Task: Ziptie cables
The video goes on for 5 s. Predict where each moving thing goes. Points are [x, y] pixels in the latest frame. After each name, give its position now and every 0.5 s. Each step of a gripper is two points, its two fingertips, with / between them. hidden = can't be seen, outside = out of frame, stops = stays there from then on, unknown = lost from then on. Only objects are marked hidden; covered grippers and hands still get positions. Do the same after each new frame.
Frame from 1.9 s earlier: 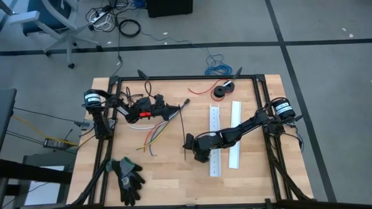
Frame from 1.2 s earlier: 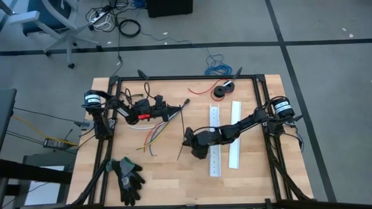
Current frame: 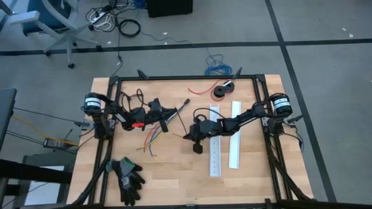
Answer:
black zip tie: [181, 125] [181, 122] [183, 118] [183, 116] [183, 116] [183, 116] [182, 116] [180, 118] [178, 120] [176, 125] [176, 127]
robot's left gripper: [177, 109]/[177, 109] [176, 109]/[176, 109] [179, 109]/[179, 109] [179, 108]/[179, 108] [180, 110]/[180, 110] [181, 110]/[181, 110] [183, 112]/[183, 112] [183, 113]/[183, 113] [178, 116]/[178, 116] [176, 121]/[176, 121] [176, 123]/[176, 123]
robot's right gripper: [183, 138]/[183, 138] [185, 134]/[185, 134] [186, 125]/[186, 125] [185, 123]/[185, 123] [185, 122]/[185, 122] [185, 121]/[185, 121] [184, 115]/[184, 115] [184, 118]/[184, 117] [187, 121]/[187, 119] [188, 122]/[189, 121] [193, 122]/[193, 122]

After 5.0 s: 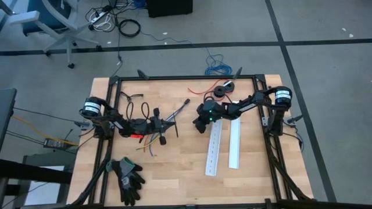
black zip tie: [176, 127] [172, 125] [170, 125] [173, 126] [174, 127] [175, 128] [176, 128] [176, 128] [176, 131] [176, 135] [176, 135]
robot's left gripper: [176, 123]/[176, 123] [172, 121]/[172, 121] [170, 121]/[170, 121] [173, 122]/[173, 122] [174, 123]/[174, 123] [175, 123]/[175, 123] [176, 123]/[176, 123] [176, 123]/[176, 123] [176, 129]/[176, 129] stops
robot's right gripper: [193, 122]/[193, 122] [191, 104]/[191, 104] [190, 97]/[190, 97] [185, 103]/[185, 103] [184, 108]/[183, 106] [184, 107]/[182, 104] [182, 105]/[181, 102] [173, 100]/[173, 97] [173, 101]/[173, 97] [180, 109]/[178, 105] [185, 106]/[183, 103]

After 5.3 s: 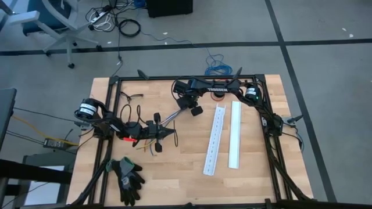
black zip tie: [176, 135] [176, 135] [174, 138] [173, 141] [171, 143] [168, 145] [167, 146] [167, 147] [167, 147] [168, 146] [168, 144]
multicoloured cable bundle: [161, 124] [177, 118] [171, 120] [166, 122] [162, 124] stops
robot's left gripper: [176, 131]/[176, 131] [176, 131]/[176, 131] [175, 131]/[175, 131] [173, 136]/[173, 136] [170, 138]/[170, 138] [166, 141]/[166, 141] [165, 141]/[165, 141] [166, 142]/[166, 142] [166, 142]/[166, 142] [166, 141]/[166, 141] [166, 137]/[166, 137]
robot's right gripper: [189, 106]/[188, 104] [208, 109]/[208, 109] [192, 132]/[192, 132] [184, 138]/[184, 138] [188, 137]/[185, 135] [186, 136]/[182, 136] [187, 137]/[183, 139] [190, 141]/[188, 142] [186, 144]/[186, 144] [184, 141]/[184, 141] [189, 139]/[189, 139]

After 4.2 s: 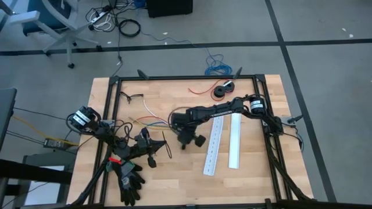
black zip tie: [167, 147] [168, 145] [168, 143] [168, 141] [169, 138] [170, 135] stops
robot's left gripper: [166, 142]/[166, 142] [166, 139]/[166, 139] [167, 137]/[167, 137] [167, 137]/[167, 137] [170, 137]/[170, 137] [169, 130]/[169, 130] [169, 131]/[169, 131] [168, 130]/[168, 130] [169, 129]/[169, 129] [170, 131]/[170, 131] [171, 135]/[171, 135]
robot's right gripper: [183, 143]/[183, 143] [184, 141]/[184, 141] [191, 135]/[191, 135] [181, 137]/[181, 137] [174, 138]/[174, 138] [172, 139]/[172, 139] [172, 142]/[171, 139] [181, 140]/[179, 135] [174, 150]/[171, 147] [173, 152]/[170, 150] [174, 153]/[173, 152]

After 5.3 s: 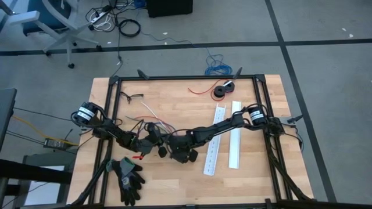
multicoloured cable bundle: [161, 127] [164, 133] [166, 137] stops
robot's left gripper: [171, 134]/[171, 134] [169, 129]/[169, 129] [166, 122]/[166, 122] [168, 124]/[168, 124] [169, 127]/[169, 127] [172, 130]/[172, 130] stops
robot's right gripper: [176, 154]/[175, 154] [178, 164]/[178, 164] [181, 167]/[181, 167] [181, 166]/[179, 164] [187, 151]/[184, 147] [190, 127]/[190, 126] [177, 119]/[177, 118] [174, 126]/[173, 124] [175, 129]/[174, 127] stops

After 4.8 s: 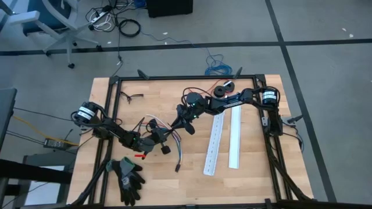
robot's left gripper: [174, 130]/[174, 130] [174, 129]/[174, 129] [174, 129]/[174, 129] [175, 126]/[175, 126] [176, 127]/[176, 127] [176, 127]/[176, 127] [175, 126]/[177, 129] [175, 127]/[177, 131] [172, 122]/[174, 125] stops

